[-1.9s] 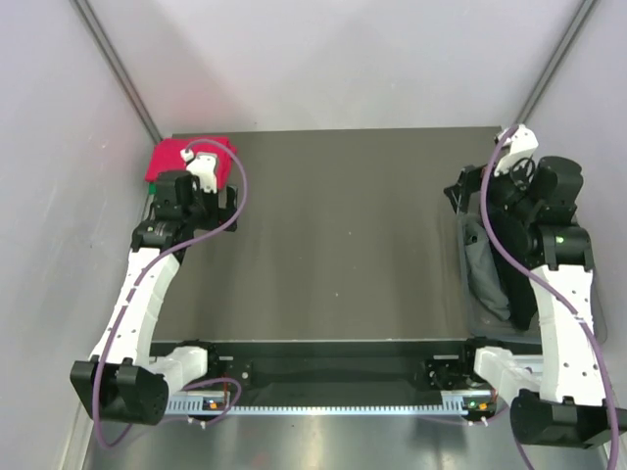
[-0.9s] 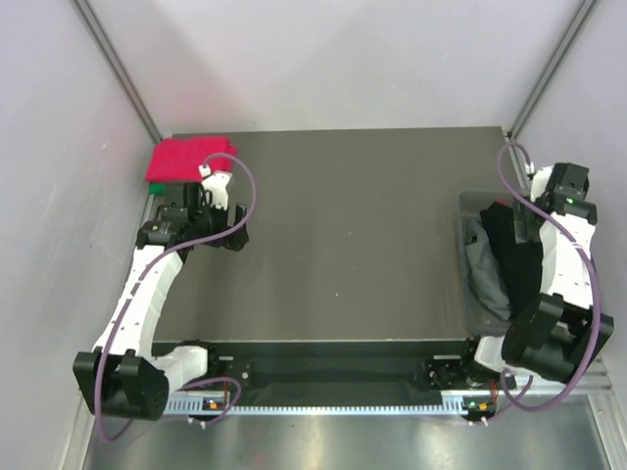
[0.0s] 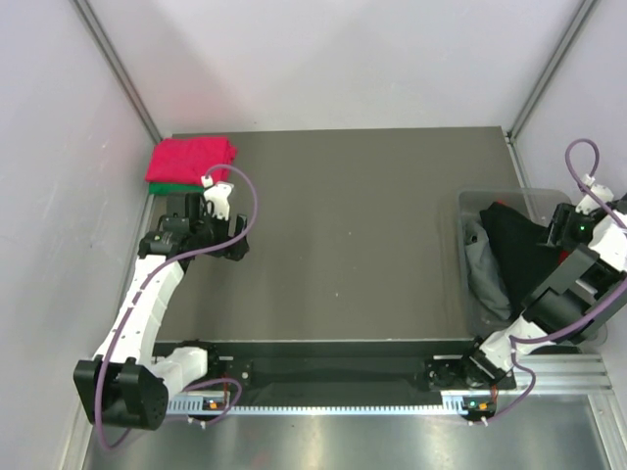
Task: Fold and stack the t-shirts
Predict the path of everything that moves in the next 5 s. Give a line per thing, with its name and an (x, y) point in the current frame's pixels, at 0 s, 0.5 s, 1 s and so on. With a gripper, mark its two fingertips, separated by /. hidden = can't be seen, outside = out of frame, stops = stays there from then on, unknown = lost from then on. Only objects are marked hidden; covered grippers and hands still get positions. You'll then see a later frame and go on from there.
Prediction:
black t-shirt: (519, 260) (517, 260) (490, 202) (423, 204) (384, 198) (333, 212) (324, 240) (329, 267) stops
robot's left gripper: (221, 241)/(248, 248) (221, 242)/(248, 249) (220, 243)/(247, 250) (216, 244)/(244, 251) (209, 232)/(238, 237) (204, 224)/(233, 228) (197, 219)/(227, 222) (194, 221)/(223, 224) (171, 226)/(198, 222) (171, 229)/(198, 224) (188, 227)/(213, 224)
robot's right gripper: (539, 243)/(557, 247) (537, 244)/(538, 244) (503, 169)/(503, 169) (434, 151)/(434, 151) (369, 184)/(369, 184) (331, 167)/(331, 166) (352, 189)/(357, 173) (308, 258)/(308, 243) (302, 303)/(299, 289) (300, 308)/(298, 301) (312, 255)/(312, 255)

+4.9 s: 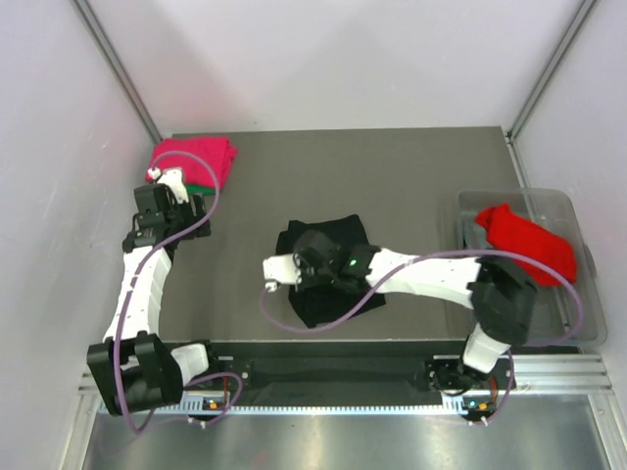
black t-shirt: (329, 268) (336, 263) (339, 260) (335, 240) (326, 247) (320, 248) (319, 238) (319, 238) (319, 238) (321, 232) (329, 209)
robot's left gripper: (184, 227)/(210, 224) (260, 240)/(277, 245) (277, 245)/(285, 247) (277, 238)/(277, 238) (235, 201)/(235, 201) (259, 188)/(259, 188) (219, 210)/(244, 217) (199, 231)/(224, 236) (200, 233)/(225, 237) (203, 235)/(227, 240) (243, 229)/(260, 236)
robot's right gripper: (310, 263)/(310, 263) (393, 190)/(393, 190) (414, 201)/(414, 201) (422, 202)/(422, 202) (443, 195)/(443, 195) (428, 220)/(438, 211) (367, 263)/(367, 249) (335, 261)/(333, 251) (332, 259)/(330, 251) (328, 237)/(328, 237) (379, 111)/(379, 111)

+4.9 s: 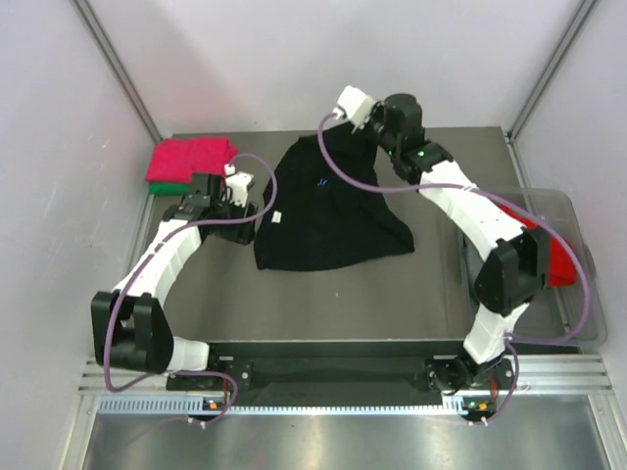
black t-shirt: (327, 209) (337, 209) (337, 209) (337, 210) (337, 211) (336, 207) (313, 196) (305, 232) (316, 245) (320, 251) (320, 251)
robot's left gripper: (237, 231)/(255, 237) (281, 206)/(294, 213) (302, 190)/(312, 195) (308, 177)/(316, 180) (312, 180)/(313, 181) (297, 168)/(297, 168) (203, 103)/(203, 103) (235, 107)/(235, 107) (267, 146)/(281, 150) (303, 245)/(312, 255) (298, 279)/(303, 283)
robot's right gripper: (373, 116)/(373, 116) (376, 126)/(376, 126) (378, 130)/(378, 130) (378, 139)/(378, 139) (378, 139)/(378, 139) (393, 137)/(393, 137) (399, 118)/(399, 118) (389, 229)/(396, 218) (361, 218)/(366, 207) (346, 207)/(351, 198) (354, 192)/(361, 183)

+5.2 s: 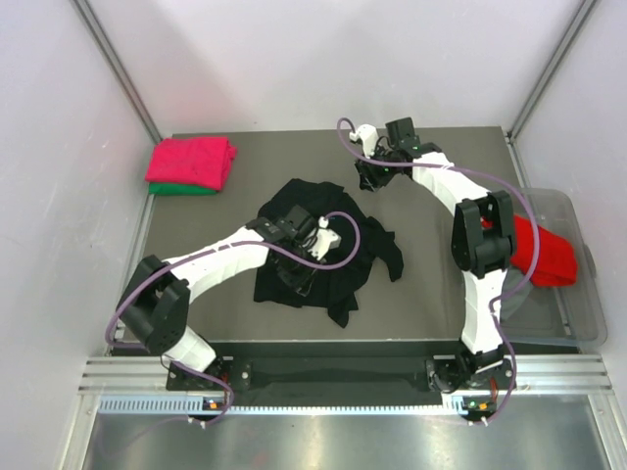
black t-shirt: (320, 251) (320, 251) (320, 251) (320, 251) (319, 250) (317, 248) (316, 248) (316, 248) (316, 248) (316, 246) (325, 211)
robot's left gripper: (302, 289)/(306, 293) (297, 295)/(304, 302) (299, 304)/(305, 312) (301, 302)/(301, 302) (246, 250)/(246, 250) (229, 199)/(229, 199) (241, 227)/(241, 227) (243, 229)/(243, 229) (243, 229)/(243, 229) (239, 223)/(239, 223) (209, 148)/(209, 148)
robot's right gripper: (360, 188)/(368, 179) (361, 187)/(368, 179) (361, 187)/(368, 179) (361, 192)/(368, 184) (360, 195)/(367, 187) (336, 192)/(343, 181) (338, 183)/(345, 175) (337, 189)/(344, 181) (337, 192)/(340, 188) (344, 185)/(344, 185) (428, 64)/(428, 64)

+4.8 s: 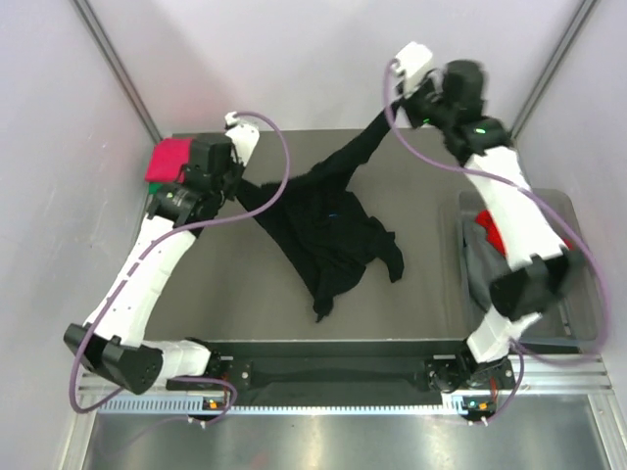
black t-shirt: (325, 221) (323, 189) (333, 199) (357, 265) (367, 312) (345, 292) (331, 268) (330, 244) (329, 233) (328, 235) (327, 241)
robot's left gripper: (223, 176)/(223, 176) (169, 113)/(169, 113) (102, 144)/(102, 144) (30, 196)/(30, 196) (132, 169)/(132, 169) (209, 175)/(209, 175) (217, 155)/(217, 155) (219, 137)/(219, 137) (227, 122)/(227, 122) (224, 125)/(224, 125) (217, 145)/(217, 145)
robot's right gripper: (394, 104)/(394, 104) (469, 63)/(469, 63) (554, 91)/(554, 91) outside (593, 92)/(593, 92) (438, 147)/(438, 147) (414, 123)/(414, 123) (409, 104)/(409, 104) (411, 99)/(411, 99) (419, 118)/(419, 118) (428, 146)/(428, 146)

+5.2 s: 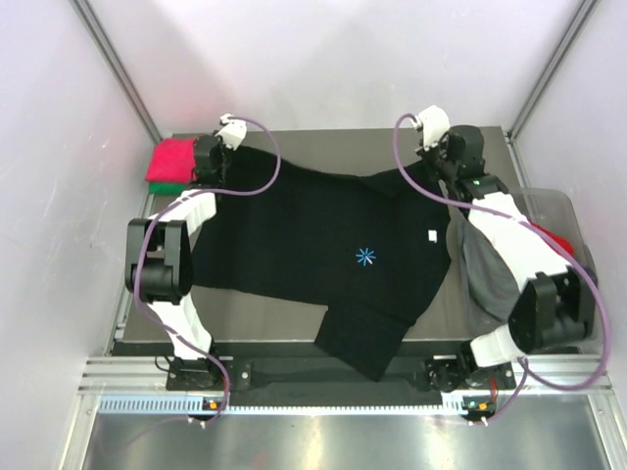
robot's left gripper: (212, 147)/(212, 147) (211, 163)/(211, 163) (211, 189)/(211, 189) (206, 203)/(206, 203) (200, 214)/(200, 214) (188, 205)/(205, 211) (218, 207)/(218, 207) (222, 221)/(222, 221) (223, 221)/(224, 221) (224, 228)/(225, 228) (224, 229)/(225, 229)
robot's right gripper: (429, 157)/(429, 157) (434, 187)/(434, 187) (430, 209)/(430, 209) (421, 221)/(421, 221) (418, 224)/(418, 224) (414, 227)/(414, 227) (411, 227)/(411, 227) (409, 191)/(425, 182) (384, 248)/(389, 240) (382, 249)/(387, 240) (387, 240)/(388, 239)

